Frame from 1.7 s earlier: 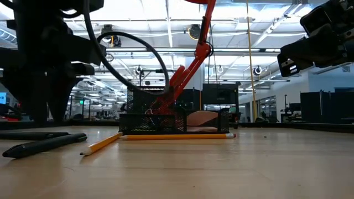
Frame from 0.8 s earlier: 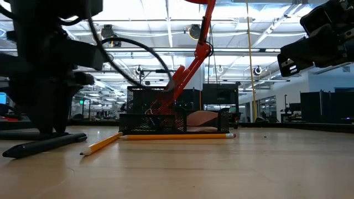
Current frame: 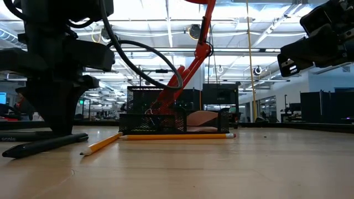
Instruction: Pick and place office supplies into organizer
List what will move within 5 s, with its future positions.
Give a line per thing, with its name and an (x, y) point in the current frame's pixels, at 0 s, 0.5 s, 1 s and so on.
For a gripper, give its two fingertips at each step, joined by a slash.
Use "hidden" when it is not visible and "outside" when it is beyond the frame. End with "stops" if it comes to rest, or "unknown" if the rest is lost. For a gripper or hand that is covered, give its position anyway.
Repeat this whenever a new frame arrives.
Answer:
black pen: (39, 134) (41, 134) (48, 129) (58, 123) (67, 117) (128, 38) (160, 32) (159, 79) (157, 100) (155, 106) (154, 108)
robot's left gripper: (69, 139)/(64, 140) (59, 148)/(54, 150) (63, 148)/(53, 152) (61, 149)/(56, 151) (104, 118)/(102, 119) (154, 21)/(154, 20) (177, 12)/(177, 11) (175, 63)/(176, 63) (178, 83)/(179, 82) (177, 82)/(178, 81) (168, 44)/(169, 42)

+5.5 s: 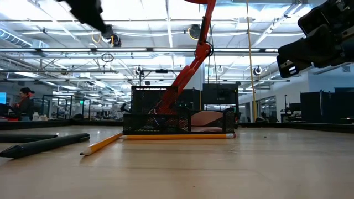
black pen: (15, 138) (15, 138) (15, 138) (17, 139) (21, 141) (55, 116) (110, 73) (165, 30) (165, 75) (161, 91) (158, 96)
black pen: (45, 145) (45, 145) (45, 145) (61, 146) (87, 147) (98, 147) stops
yellow pencil: (102, 144) (102, 144) (102, 144) (106, 144) (112, 144) stops
robot's left gripper: (110, 33)/(104, 24) (70, 92)/(56, 90) (48, 131)/(27, 135) (40, 154)/(18, 160) (38, 153)/(36, 153) (47, 143)/(46, 143) (110, 39)/(108, 38) (179, 12)/(180, 11) (183, 69)/(183, 69) (173, 81)/(173, 81) (170, 83)/(171, 84)

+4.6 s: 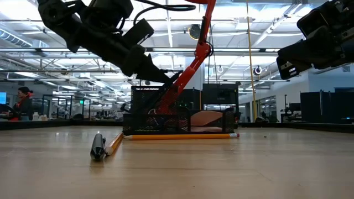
black pen: (160, 93) (158, 96) (157, 99) stops
robot's left gripper: (172, 82)/(172, 82) (170, 83)/(172, 84) (175, 71)/(176, 72) (167, 43)/(167, 40) (21, 71)/(8, 60) outside outside outside outside outside outside

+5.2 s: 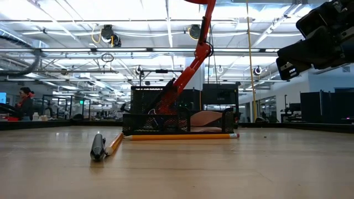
black pen: hidden (51, 95) (154, 20) (170, 51) (159, 75) (160, 89) (157, 97) (156, 101) stops
robot's left gripper: outside (81, 83)/(82, 81) (165, 9)/(166, 8) (180, 41)/(181, 41) (168, 63)/(168, 63) (170, 80)/(171, 80) (169, 83)/(170, 83) (170, 78)/(172, 76) (184, 80)/(185, 77) (187, 130)/(190, 132) (181, 142)/(182, 143)
robot's right gripper: (281, 72)/(280, 73) (280, 72)/(280, 72) (280, 71)/(280, 71) (280, 71)/(280, 72) (276, 69)/(276, 69) stops

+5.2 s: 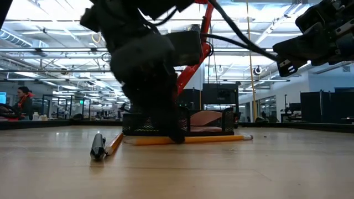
yellow pencil: (189, 139) (196, 143) (197, 143) (197, 143) (197, 143) (208, 141) (207, 138) (204, 135) stops
robot's left gripper: (173, 149)/(173, 150) (199, 125)/(202, 125) (237, 98)/(246, 97) (241, 135)/(251, 139) (235, 152)/(240, 155) (256, 146)/(259, 147) (266, 69)/(266, 69) (268, 93)/(272, 94) (262, 113)/(270, 116) (253, 130)/(260, 136) (240, 132)/(248, 138)

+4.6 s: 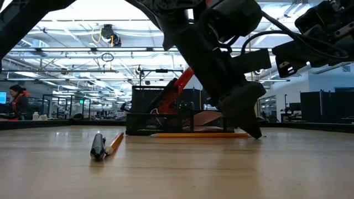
black pen: (98, 147) (98, 147) (98, 147) (98, 147) (98, 147) (98, 147) (98, 147) (98, 147) (98, 147) (132, 142) (136, 119)
yellow pencil: (114, 144) (114, 144) (114, 144) (114, 144) (114, 144) (114, 144) (114, 144) (114, 144) (114, 144) (151, 139) (159, 139)
yellow pencil: (205, 135) (204, 135) (206, 135) (210, 128) (224, 131) (239, 134) stops
robot's left gripper: (252, 129)/(258, 136) (241, 136)/(249, 141) (242, 163)/(244, 165) (256, 143)/(257, 143) (260, 76)/(260, 75) (185, 72)/(185, 72) (111, 119)/(107, 121) (107, 126)/(98, 128) (108, 127)/(97, 130) (103, 155)/(89, 159) (95, 151)/(91, 152)

